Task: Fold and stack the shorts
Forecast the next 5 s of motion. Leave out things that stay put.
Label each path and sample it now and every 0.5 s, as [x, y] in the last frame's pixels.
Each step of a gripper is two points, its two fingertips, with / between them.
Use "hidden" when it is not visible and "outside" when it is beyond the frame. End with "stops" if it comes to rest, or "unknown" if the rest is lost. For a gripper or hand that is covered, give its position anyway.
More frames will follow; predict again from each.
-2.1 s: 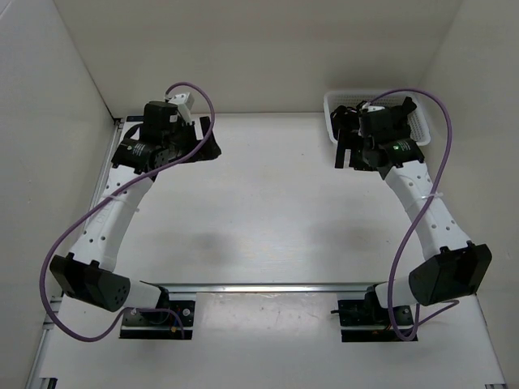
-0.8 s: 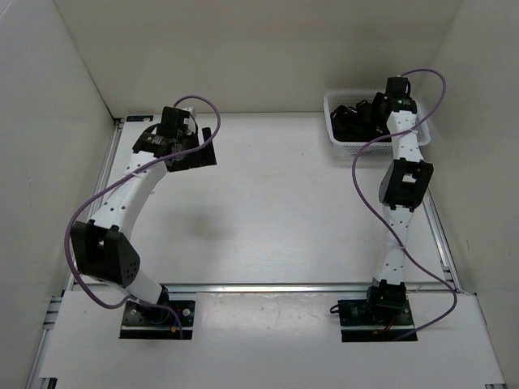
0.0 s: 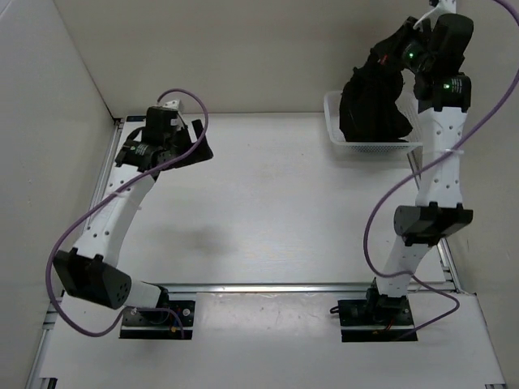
black shorts: [373, 102] [278, 187] [240, 216] [240, 215] [226, 195] [153, 136] [206, 229] [206, 229] [208, 228] [223, 218] [249, 197]
robot's left gripper: [184, 160]/[210, 153] [152, 147]/[179, 136] [189, 204]/[203, 198] [206, 206]/[213, 202] [199, 165]/[199, 165] [187, 107]/[188, 107] [222, 167]/[232, 163] [184, 261]/[203, 242] [183, 232]/[201, 215] [198, 198]/[213, 186] [242, 163]/[261, 154]
robot's right gripper: [374, 45]/[374, 45] [287, 122]/[295, 120] [300, 198]/[308, 198] [267, 194]/[286, 196] [264, 161]/[264, 161] [289, 118]/[289, 118] [311, 190]/[327, 191] [290, 247]/[311, 252] [276, 257]/[290, 260] [294, 231]/[294, 231] [318, 226]/[337, 235]

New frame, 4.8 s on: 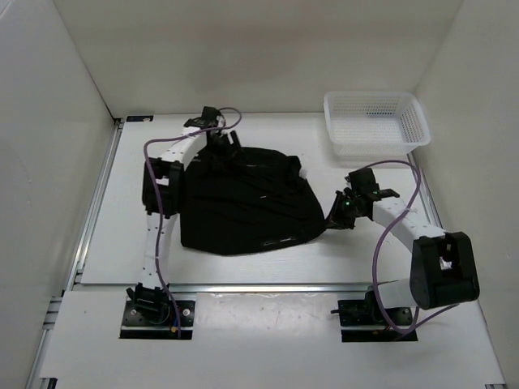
black shorts: [248, 201] [250, 192] [251, 190] [250, 184] [245, 166] [247, 169] [255, 193] [255, 192] [253, 159] [255, 153] [255, 184]
robot's left gripper: [232, 172]/[248, 163] [189, 163]/[210, 151] [180, 246]/[197, 227] [196, 225]/[199, 221] [180, 121]/[180, 121] [177, 220]/[197, 203] [185, 234]/[192, 229] [191, 255]/[207, 238] [202, 199]/[202, 199] [176, 129]/[176, 129] [181, 209]/[181, 209]
robot's right gripper: [322, 226]/[323, 226] [322, 224]/[338, 232] [313, 227]/[331, 239] [311, 231]/[319, 238] [305, 134]/[305, 134] [313, 212]/[326, 217] [331, 226]/[332, 227] [314, 223]/[330, 237] [317, 184]/[317, 184] [321, 144]/[321, 144] [332, 213]/[332, 213]

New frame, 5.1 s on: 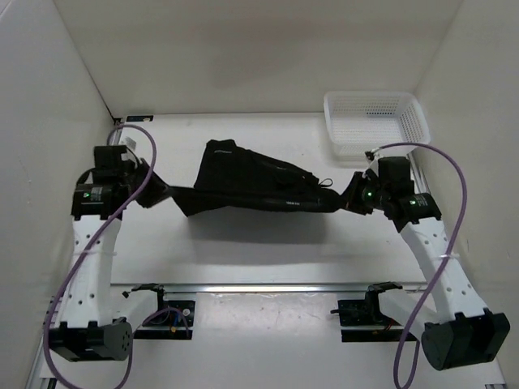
black shorts: [253, 182] [253, 197] [247, 198] [249, 168] [244, 140] [256, 178] [261, 197] [261, 197] [260, 196] [263, 186] [265, 182]
robot's left gripper: [174, 191]/[174, 191] [172, 208]/[172, 208] [177, 190]/[177, 190] [185, 139]/[185, 139] [152, 80]/[152, 80] [169, 233]/[185, 218] [172, 214]/[176, 210] [183, 253]/[197, 237] [191, 258]/[204, 244] [191, 218]/[191, 218] [184, 215]/[184, 215]
robot's right gripper: [335, 203]/[335, 203] [338, 217]/[338, 217] [327, 229]/[327, 229] [323, 187]/[323, 187] [317, 108]/[317, 108] [314, 226]/[330, 231] [335, 215]/[335, 215] [317, 233]/[337, 244] [319, 232]/[331, 240] [326, 230]/[326, 230] [333, 235]/[333, 235]

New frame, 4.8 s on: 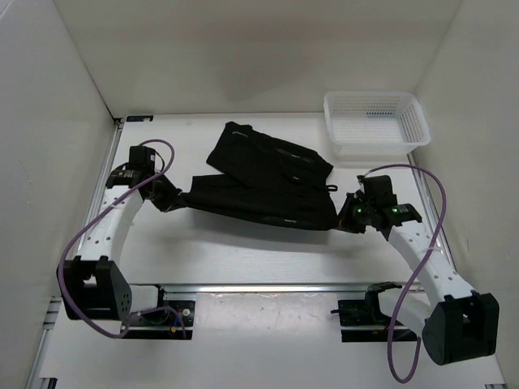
black shorts: [267, 181] [262, 186] [260, 184] [267, 176] [269, 174] [269, 173] [268, 163] [272, 177] [272, 191] [270, 193] [260, 191]
robot's left gripper: [185, 204]/[185, 204] [177, 211]/[177, 211] [195, 148]/[195, 148] [217, 119]/[219, 117] [193, 157]/[213, 144] [199, 197]/[218, 185] [211, 180]/[211, 180] [202, 169]/[202, 169] [192, 194]/[210, 182] [194, 203]/[213, 191] [200, 195]/[200, 195]
robot's right gripper: [332, 225]/[332, 225] [338, 246]/[338, 246] [335, 201]/[335, 201] [332, 176]/[341, 180] [335, 190]/[356, 199] [320, 205]/[340, 219] [322, 200]/[322, 200] [333, 192]/[333, 192] [346, 204]/[349, 206] [324, 219]/[341, 235] [325, 225]/[332, 232]

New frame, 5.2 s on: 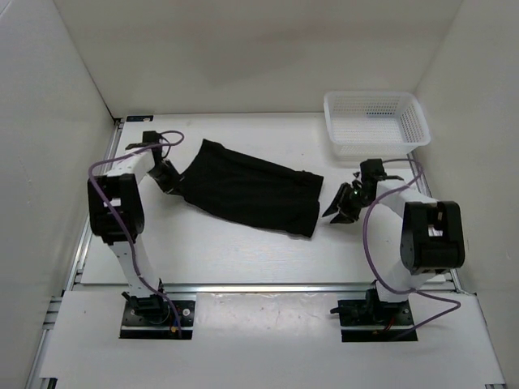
black shorts: [251, 190] [235, 199] [234, 199] [237, 199] [239, 192] [261, 196] [277, 199] stops
robot's left gripper: [186, 194]/[186, 194] [167, 226]/[186, 210] [156, 209]/[174, 194] [168, 220]/[180, 209] [178, 186]/[178, 186] [255, 152]/[255, 152] [272, 214]/[296, 220] [250, 175]/[253, 175] [226, 182]/[239, 178] [217, 189]/[230, 184] [216, 189]/[229, 184]
robot's right gripper: [323, 216]/[330, 221] [305, 201]/[306, 201] [316, 182]/[319, 183] [318, 191]/[323, 192] [322, 191]/[326, 191] [328, 193]/[333, 194] [335, 198]/[347, 201] [336, 203]/[336, 203] [282, 175]/[296, 177] [276, 175]/[276, 175] [286, 161]/[286, 161]

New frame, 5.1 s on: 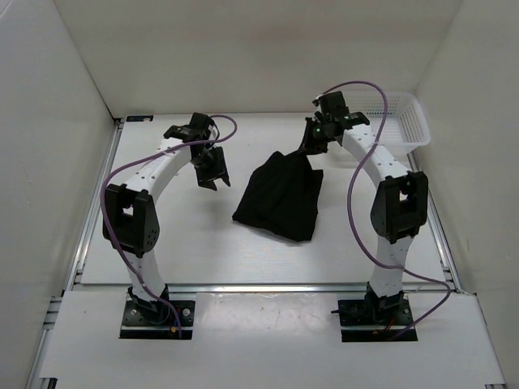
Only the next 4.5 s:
black shorts: [281, 197] [292, 191] stops
robot's left gripper: [217, 189]/[229, 184] [235, 197]/[249, 193] [247, 198]/[253, 197] [248, 203]/[248, 203] [238, 206]/[256, 201] [250, 200]/[250, 200] stops
robot's right gripper: [298, 153]/[298, 153] [313, 153]/[320, 156] [303, 184]/[316, 188] [299, 199]/[299, 199] [303, 188]/[303, 188] [301, 191]/[305, 193] [306, 199]/[306, 199] [301, 203]/[310, 205] [300, 206]/[304, 208] [304, 204]/[304, 204]

